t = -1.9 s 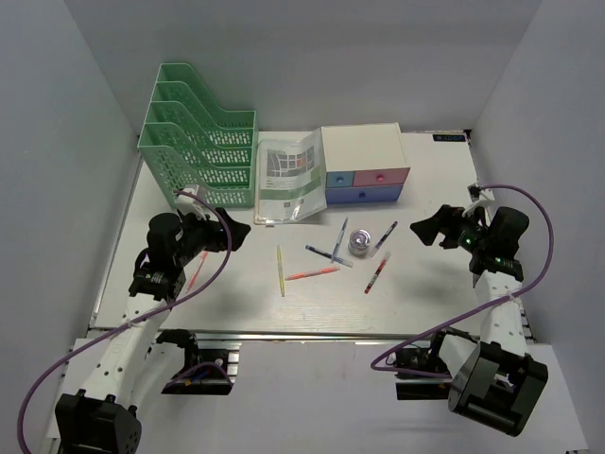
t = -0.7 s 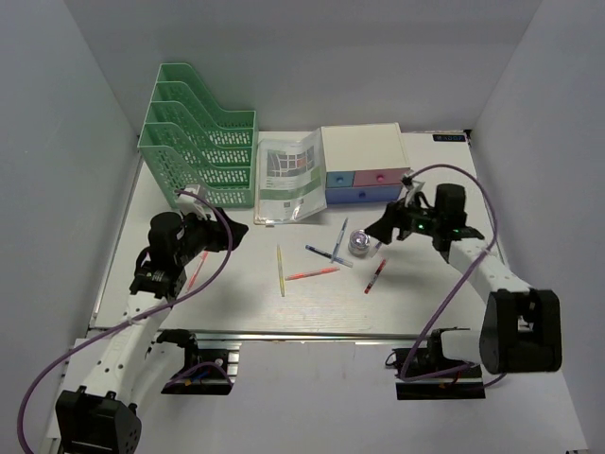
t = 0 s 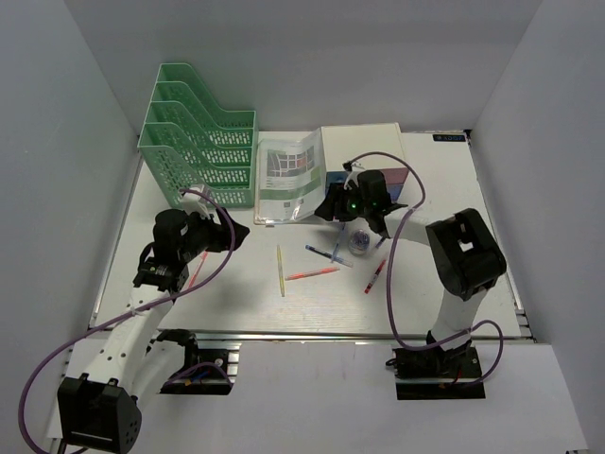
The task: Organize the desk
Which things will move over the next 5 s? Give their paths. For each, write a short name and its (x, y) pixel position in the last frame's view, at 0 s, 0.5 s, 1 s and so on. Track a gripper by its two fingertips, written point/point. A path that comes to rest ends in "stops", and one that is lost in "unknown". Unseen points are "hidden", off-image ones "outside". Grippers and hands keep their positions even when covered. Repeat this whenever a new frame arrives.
clear document pouch: (290, 178) (290, 180) (290, 179) (295, 175) (305, 158) (313, 159) (313, 172) (311, 187) (309, 198) (310, 196) (317, 187)
robot's left gripper: (227, 228)/(248, 229) (227, 228)/(248, 229) (227, 228)/(249, 229) (232, 233)/(253, 232) (249, 242)/(263, 235) (262, 247)/(261, 231) (267, 226)/(260, 208) (282, 231)/(277, 209) (302, 234)/(298, 209) (304, 215)/(300, 204) (301, 194)/(301, 194)
robot's right gripper: (316, 211)/(328, 211) (316, 201)/(321, 202) (318, 207)/(318, 207) (304, 179)/(304, 179) (306, 156)/(306, 156) (316, 149)/(316, 149) (325, 165)/(325, 165) (327, 170)/(327, 170) (319, 185)/(319, 185) (326, 206)/(326, 206) (330, 217)/(330, 217)

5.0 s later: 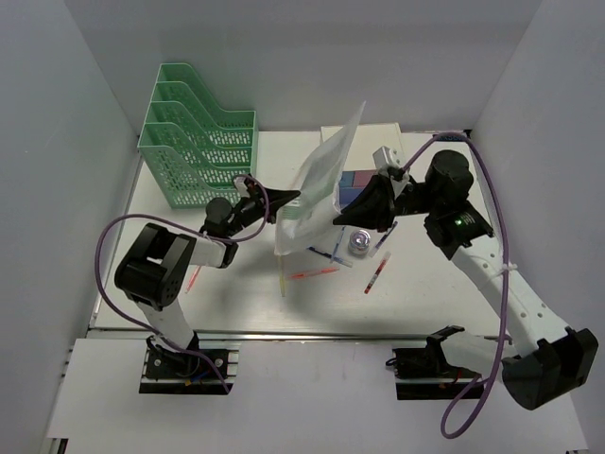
clear document pouch: (318, 186) (323, 177) (299, 135) (271, 134) (281, 149) (290, 151) (299, 153) (297, 147) (289, 108) (259, 116) (233, 120)
robot's left gripper: (301, 193)/(301, 193) (291, 160)/(291, 160) (274, 118)/(274, 118) (264, 134)/(264, 134) (260, 147)/(260, 147) (266, 154)/(266, 154) (268, 154)/(268, 154) (262, 147)/(262, 147) (178, 148)/(207, 145) (179, 210)/(207, 213) (194, 215)/(221, 221)
robot's right gripper: (331, 219)/(331, 219) (342, 241)/(343, 224) (347, 235)/(359, 211) (345, 221)/(356, 197) (338, 191)/(345, 171) (336, 174)/(336, 157) (328, 167)/(323, 154) (320, 161)/(320, 161) (307, 119)/(307, 119) (275, 124)/(275, 124) (248, 126)/(248, 126)

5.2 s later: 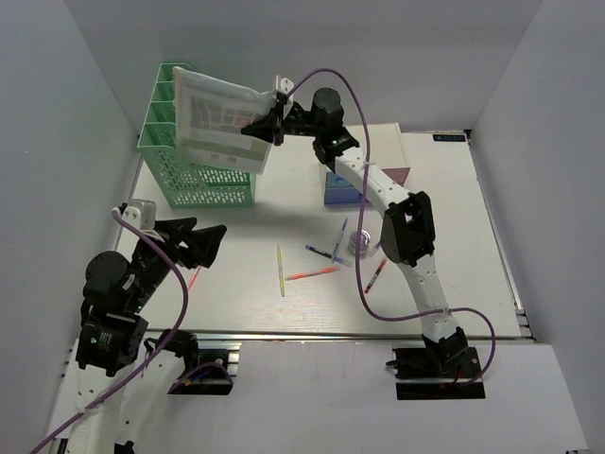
clear document pouch: (222, 121) (209, 125) (204, 138) (200, 155) (197, 162) stops
robot's left gripper: (196, 217)/(223, 224) (197, 223)/(224, 231) (198, 225)/(225, 233) (199, 225)/(226, 233) (201, 225)/(228, 232) (214, 215)/(241, 218) (221, 227)/(247, 230) (228, 234)/(250, 236) (229, 232)/(246, 233) stops
robot's right gripper: (240, 129)/(240, 129) (224, 135)/(224, 135) (229, 144)/(229, 144) (229, 161)/(235, 135) (263, 121)/(276, 94) (349, 200)/(372, 178) (376, 220)/(402, 202) (375, 224)/(396, 212) (379, 200)/(394, 200) (376, 189)/(384, 192) (375, 180)/(383, 183)

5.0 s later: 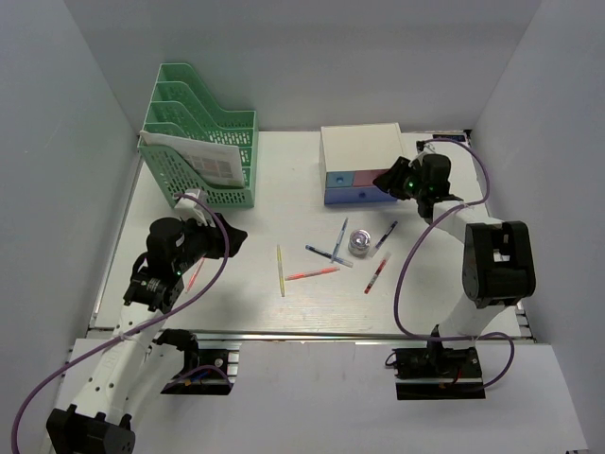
round clear paper clip jar: (359, 242) (359, 242) (359, 242) (359, 242) (359, 242) (359, 242) (359, 242) (359, 242) (359, 243) (359, 244) (355, 200)
pink drawer: (379, 168) (379, 167) (380, 170) (382, 181) stops
robot's left gripper: (226, 231)/(245, 233) (226, 231)/(245, 233) (226, 231)/(245, 233) (222, 231)/(242, 232) (216, 235)/(237, 233) (205, 251)/(231, 245) (203, 254)/(230, 248) (206, 248)/(233, 242) (208, 245)/(234, 240) stops
robot's right gripper: (375, 180)/(383, 183) (378, 176)/(382, 178) (380, 182)/(383, 183) (382, 194)/(386, 195) (377, 201)/(391, 206) (373, 214)/(386, 212) (364, 241)/(378, 223) (354, 247)/(370, 228) (352, 248)/(368, 232) (354, 247)/(365, 234) (350, 206)/(362, 188)

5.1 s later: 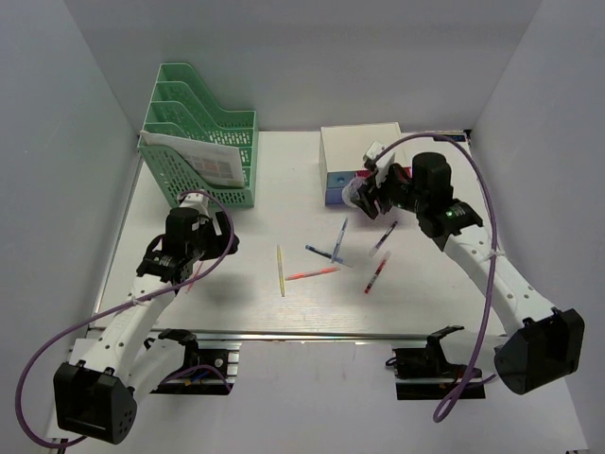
round clear paper clip jar: (354, 193) (378, 176) (380, 178) (381, 179) (380, 182) (379, 185) (378, 185) (378, 185) hidden hidden hidden
pink drawer: (383, 184) (383, 184) (383, 184) (383, 185) (383, 185) (383, 185) (383, 185) (383, 185) (383, 185) (380, 177) (379, 169)
robot's right gripper: (352, 198)/(365, 181) (373, 176)/(391, 165) (376, 176)/(393, 166) (376, 179)/(392, 169) (374, 180)/(390, 170) (368, 185)/(390, 171) (386, 173)/(386, 173) (384, 224)/(384, 224) (385, 207)/(385, 207) (386, 189)/(386, 189) (385, 178)/(385, 178)

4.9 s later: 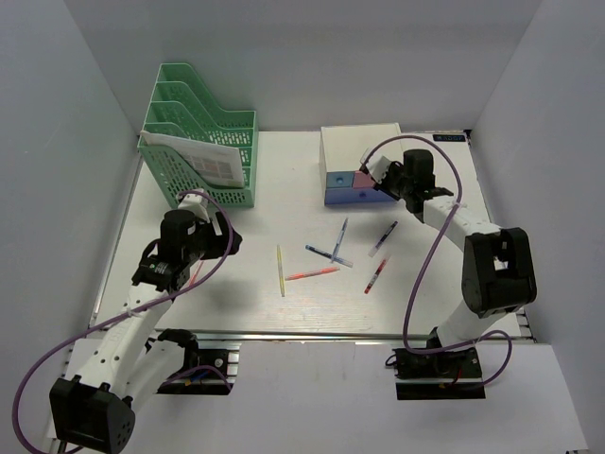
pink drawer: (379, 169) (379, 169) (379, 168) (379, 168) (379, 168) (379, 168) (379, 168) (379, 168) (376, 170) (374, 174) (372, 180)
small light blue drawer: (339, 171) (339, 171) (339, 171) (339, 171) hidden hidden hidden hidden hidden (334, 185) (334, 201)
white drawer cabinet: (364, 163) (364, 163) (364, 163) (364, 163) (364, 163) (364, 163) (364, 163) (364, 163) (363, 164) (360, 168) (356, 174)
robot's left gripper: (214, 240)/(240, 237) (223, 239)/(247, 238) (252, 235)/(267, 235) (315, 219)/(319, 219) (329, 201)/(345, 199) (333, 188)/(346, 186) (334, 186)/(344, 185) (335, 183)/(343, 181) (336, 183)/(341, 182) (332, 203)/(337, 202) (334, 219)/(339, 218)
robot's right gripper: (385, 179)/(385, 179) (385, 176)/(385, 176) (373, 206)/(394, 185) (383, 211)/(392, 206) (391, 208)/(401, 204) (397, 206)/(407, 203) (400, 206)/(410, 203) (403, 205)/(413, 202) (406, 206)/(416, 203) stops

